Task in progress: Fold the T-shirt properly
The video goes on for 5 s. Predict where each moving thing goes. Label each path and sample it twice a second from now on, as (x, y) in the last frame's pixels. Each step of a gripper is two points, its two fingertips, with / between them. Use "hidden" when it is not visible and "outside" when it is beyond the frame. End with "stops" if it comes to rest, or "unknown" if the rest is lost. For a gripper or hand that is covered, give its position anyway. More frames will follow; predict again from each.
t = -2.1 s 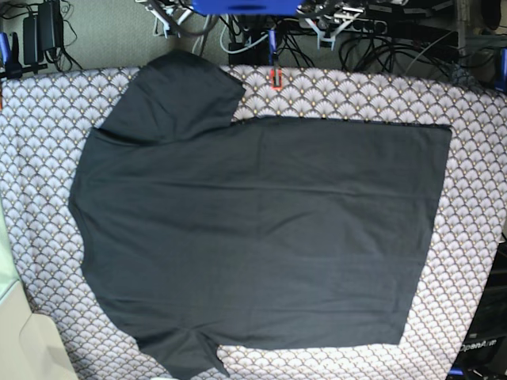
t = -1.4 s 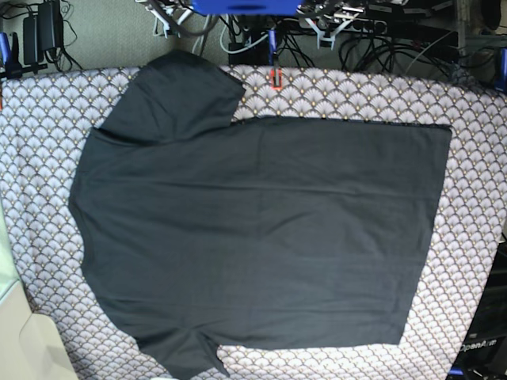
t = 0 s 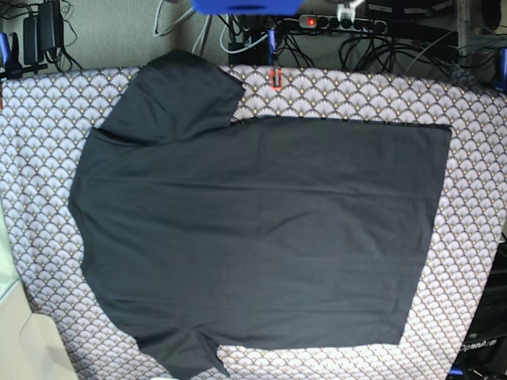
robot's left gripper: outside outside outside outside outside (423, 32)/(423, 32) (432, 112)/(432, 112) (424, 124)/(423, 124) (440, 123)/(426, 121) (440, 125)/(426, 122) (454, 124)/(439, 123)
robot's right gripper: outside outside outside outside outside (127, 17)/(125, 17) (132, 72)/(130, 72) (131, 111)/(123, 113) (141, 102)/(127, 104) (147, 90)/(135, 90) (149, 89)/(139, 89)

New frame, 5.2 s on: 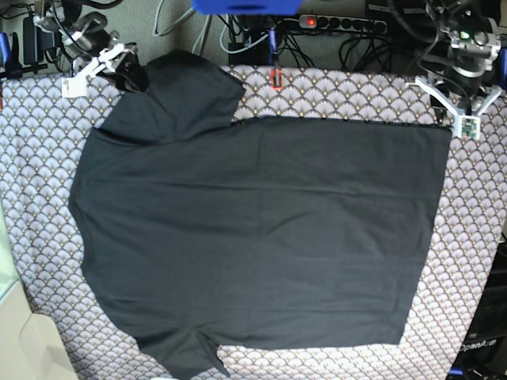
dark grey T-shirt: (247, 222) (247, 222) (247, 222) (247, 222) (247, 222) (247, 222) (247, 222) (247, 223) (247, 225) (246, 231) (244, 249)
robot's left gripper: (453, 124)/(439, 122) (453, 124)/(439, 123) (454, 124)/(439, 122) (452, 137)/(438, 136) (451, 131)/(437, 132) (468, 135)/(447, 140) (454, 131)/(434, 137) (446, 140)/(445, 140) (457, 146)/(456, 147) (456, 162)/(455, 163) (439, 189)/(437, 190)
robot's right gripper: (145, 89)/(135, 89) (133, 89)/(123, 89) (150, 86)/(141, 86) (146, 84)/(145, 84) (143, 84)/(142, 84) (141, 85)/(140, 85) (141, 84)/(140, 84) (141, 86)/(140, 86) (130, 100)/(129, 100) (128, 142)/(127, 142) (113, 204)/(112, 205)

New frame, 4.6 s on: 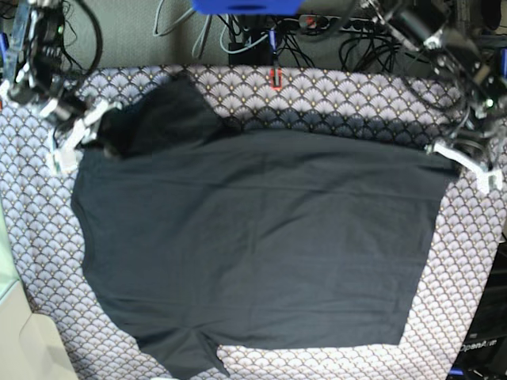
dark grey T-shirt: (246, 233) (244, 253) (242, 266) (242, 270) (242, 273) (242, 274) (243, 274) stops
robot's left gripper: (454, 170)/(453, 170) (440, 194)/(438, 195) (427, 239)/(425, 239) (431, 269)/(430, 269) (429, 282)/(428, 282) (424, 300)/(423, 300) (420, 273)/(419, 273) (434, 272)/(432, 272) (434, 266)/(433, 266) stops
robot's right gripper: (124, 155)/(123, 155) (107, 211)/(106, 212) (118, 248)/(117, 248) (116, 270)/(114, 271) (133, 271)/(132, 272) (130, 283)/(129, 283) (143, 285)/(142, 285) (141, 286)/(139, 287) (152, 289)/(151, 289) (146, 310)/(144, 310) (146, 307)/(144, 307)

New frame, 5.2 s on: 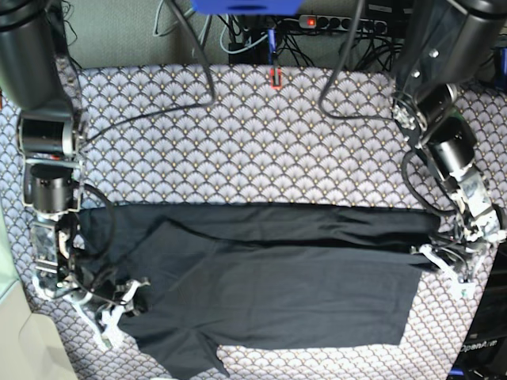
robot's left gripper: (437, 266)/(432, 267) (458, 278)/(443, 279) (426, 238)/(409, 239) (398, 258)/(383, 259) (411, 303)/(395, 308) (419, 267)/(401, 267) (421, 219)/(404, 219) (434, 217)/(413, 218) (452, 215)/(432, 218) (441, 222)/(421, 226) (441, 224)/(422, 230)
robot's right gripper: (146, 307)/(138, 310) (133, 293)/(118, 296) (130, 271)/(116, 274) (131, 265)/(117, 268) (120, 239)/(106, 243) (119, 245)/(104, 248) (108, 236)/(94, 240) (81, 225)/(68, 227) (94, 217)/(80, 219) stops

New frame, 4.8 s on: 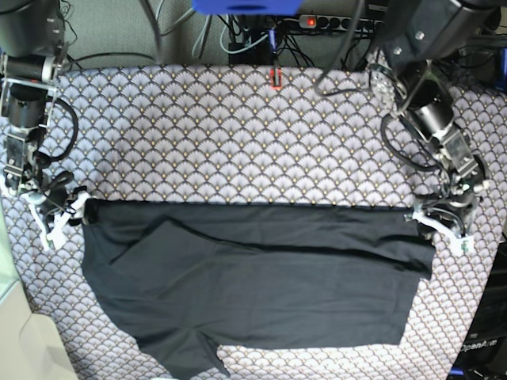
dark grey T-shirt: (245, 276) (245, 276) (245, 276) (247, 272) (250, 265) (253, 257) (255, 236) (255, 208) (254, 205) (253, 201) (253, 200)
robot's left gripper: (440, 231)/(420, 235) (442, 225)/(423, 232) (440, 222)/(422, 229) (429, 227)/(427, 228) (429, 226)/(428, 227) (434, 209)/(432, 209) (444, 178)/(442, 178) (453, 153)/(451, 153) (452, 148)/(450, 148) (468, 143)/(453, 144) (472, 138)/(457, 140)
robot's right gripper: (97, 218)/(83, 220) (97, 218)/(83, 220) (97, 218)/(83, 220) (96, 216)/(86, 217) (92, 213)/(90, 213) (94, 194)/(92, 194) (97, 161)/(95, 162) (83, 134)/(81, 135) (81, 130)/(78, 131) (65, 127)/(48, 130) (64, 126)/(47, 129)

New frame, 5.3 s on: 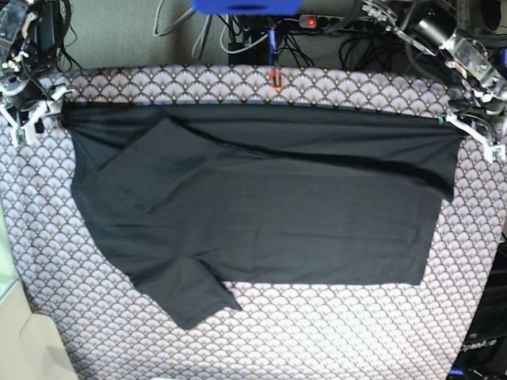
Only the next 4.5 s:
robot's left gripper: (478, 132)/(463, 134) (480, 129)/(466, 131) (503, 136)/(488, 139) outside/(493, 135) (505, 124)/(492, 128) (505, 125)/(492, 129) (505, 125)/(491, 129) (505, 126)/(492, 130) (501, 133)/(492, 135) (456, 153)/(455, 153)
robot's right gripper: (64, 125)/(44, 130) (67, 136)/(45, 140) (105, 127)/(98, 130) (167, 112)/(160, 117) (200, 110)/(198, 112) (197, 118)/(195, 120) (194, 148)/(192, 150) (184, 206)/(182, 208) (186, 182)/(184, 185) (196, 161)/(194, 163)

